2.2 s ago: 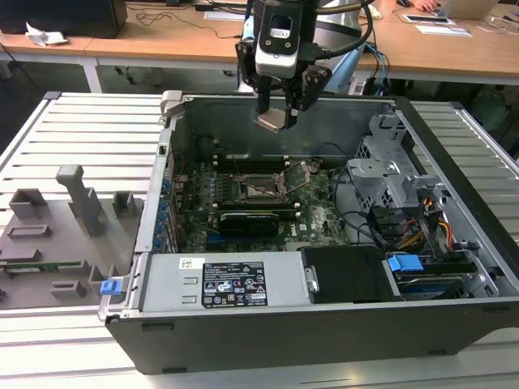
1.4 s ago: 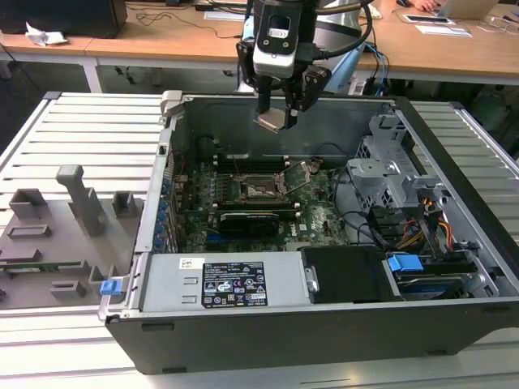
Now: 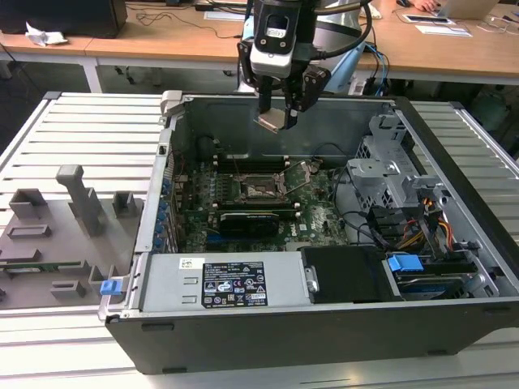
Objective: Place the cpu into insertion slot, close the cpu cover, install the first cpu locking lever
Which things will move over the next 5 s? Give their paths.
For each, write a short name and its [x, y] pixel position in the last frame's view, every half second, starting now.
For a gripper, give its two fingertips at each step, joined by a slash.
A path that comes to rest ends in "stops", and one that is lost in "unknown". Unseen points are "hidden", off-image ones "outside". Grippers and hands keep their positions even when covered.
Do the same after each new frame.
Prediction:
silver square cpu: [272, 120] [272, 120] [272, 120] [272, 120] [272, 120] [272, 121] [273, 123] [273, 124] [273, 127] [273, 130] [272, 137]
gripper: [287, 129]/[266, 117] [287, 129]/[266, 117] [288, 129]/[266, 116] [287, 130]/[267, 116] [287, 130]/[267, 116] [287, 131]/[268, 117] [287, 134]/[270, 118] [286, 136]/[272, 120] [285, 138]/[274, 122] [284, 142]/[275, 125] [282, 150]/[274, 133]

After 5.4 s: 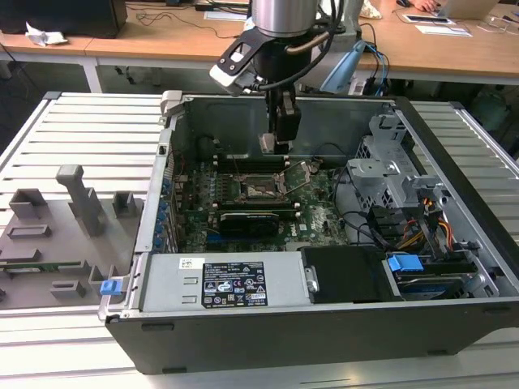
silver square cpu: [271, 143] [269, 149] [267, 152] [267, 153] [267, 154] [267, 155] [267, 156] stops
gripper: [280, 156]/[275, 139] [276, 163]/[272, 146] [275, 165]/[271, 148] [275, 166]/[271, 149] [274, 167]/[271, 150] [274, 168]/[271, 151] [274, 169]/[271, 152] stops

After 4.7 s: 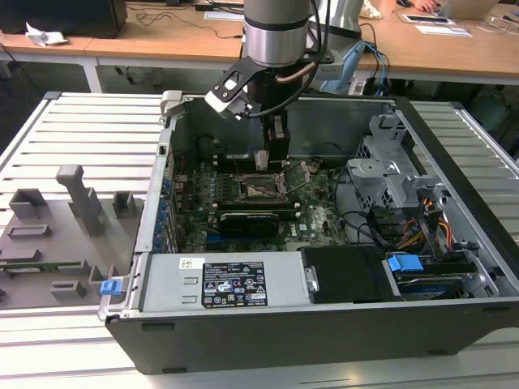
silver square cpu: [266, 160] [266, 161] [265, 164] [264, 166] [264, 168] [264, 169] [264, 173] [263, 176] [262, 179] stops
gripper: [274, 173]/[270, 155] [273, 173]/[270, 156] [272, 176]/[269, 159] [271, 179]/[268, 162] [270, 181]/[268, 164] [270, 183]/[268, 165] [270, 186]/[267, 169] [269, 190]/[266, 173] [267, 192]/[265, 175] stops

